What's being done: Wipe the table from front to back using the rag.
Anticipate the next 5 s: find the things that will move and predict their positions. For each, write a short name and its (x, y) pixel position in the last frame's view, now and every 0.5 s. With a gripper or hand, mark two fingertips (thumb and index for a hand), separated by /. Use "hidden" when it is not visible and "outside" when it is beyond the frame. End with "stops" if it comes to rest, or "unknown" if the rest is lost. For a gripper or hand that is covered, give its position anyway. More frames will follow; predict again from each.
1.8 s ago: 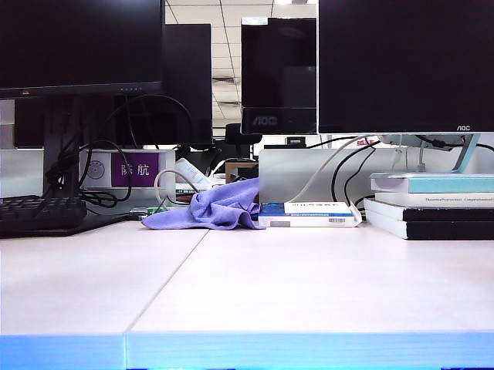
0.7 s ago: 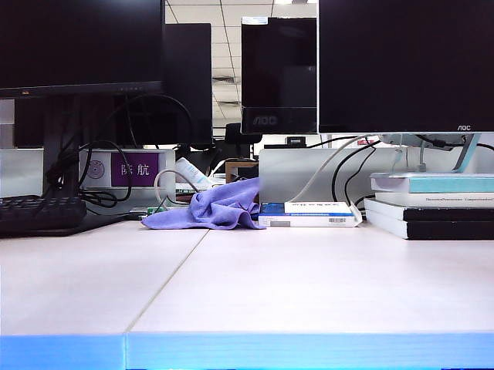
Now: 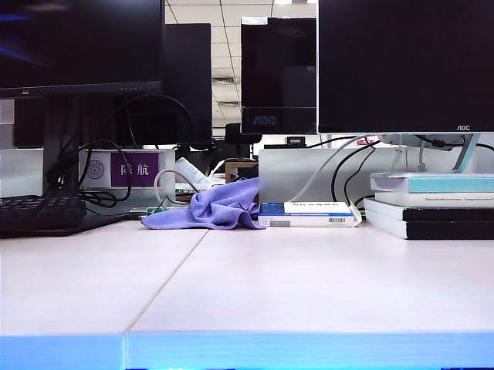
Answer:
purple rag: (211, 209) (211, 209) (211, 209) (211, 209) (211, 209) (211, 207) (212, 206) (217, 197) (223, 182) (221, 188) (211, 218)
hand on the left: outside outside outside outside (83, 37)/(2, 91) (100, 17)/(33, 63) (67, 22)/(22, 64) outside outside outside (50, 46)/(2, 90)
robot's left gripper: (50, 66)/(54, 66) (154, 118)/(157, 117) (189, 154)/(192, 154) (234, 177)/(253, 176) (233, 210)/(264, 210) (244, 217)/(247, 217) (247, 204)/(249, 204) (257, 157)/(259, 157) (246, 86)/(249, 85) (251, 149)/(253, 149) (236, 215)/(239, 215)

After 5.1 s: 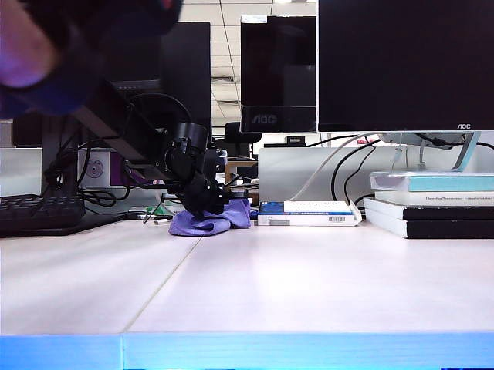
purple rag: (211, 218) (215, 217) (215, 217) (208, 220) (201, 222) (195, 224) (190, 226) (184, 228) (175, 229) (161, 230) (162, 232)
hand on the left: (52, 62)/(2, 104) (96, 81)/(36, 102) (29, 125)/(3, 162) outside outside outside outside outside outside outside outside
robot's left gripper: (237, 215)/(240, 215) (243, 213)/(245, 212) (242, 222)/(245, 222) (240, 226)/(242, 226) (236, 232)/(238, 232) (235, 236)/(238, 236) (234, 240)/(237, 240) (228, 245)/(231, 245) (219, 249)/(222, 249) (209, 250)/(213, 250) (217, 253)/(220, 253)

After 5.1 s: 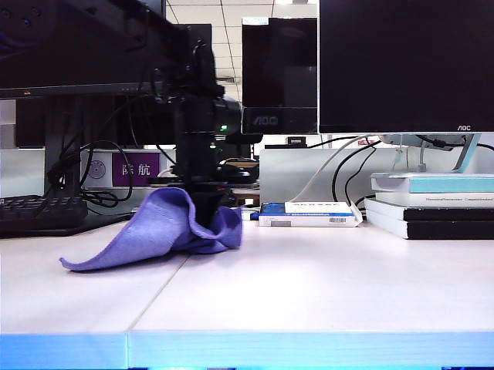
purple rag: (162, 232) (193, 231) (211, 231) (208, 233) (184, 242) (146, 257) (121, 274) (126, 275) (136, 273) (153, 251) (172, 221)
robot's left gripper: (219, 254)/(223, 254) (237, 249)/(241, 250) (258, 246)/(261, 246) (259, 246)/(262, 246) (238, 256)/(241, 256) (208, 270)/(211, 270) (194, 290)/(198, 290) (183, 301)/(187, 301) (192, 225)/(223, 222) (200, 178)/(226, 174) (194, 140)/(238, 129)

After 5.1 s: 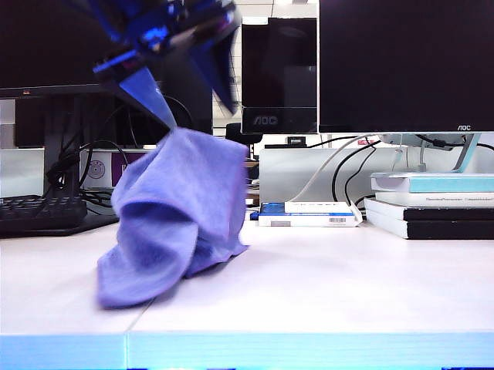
purple rag: (175, 215) (184, 229) (188, 241) stops
robot's left gripper: (189, 134)/(248, 118) (207, 106)/(210, 105) (179, 30)/(182, 28) outside outside (7, 50)/(9, 48) outside outside stops
robot's right gripper: outside (280, 13)/(303, 27) outside outside (439, 45)/(440, 46) (460, 120)/(461, 120) (461, 122)/(461, 122) (461, 121)/(462, 121) outside outside outside

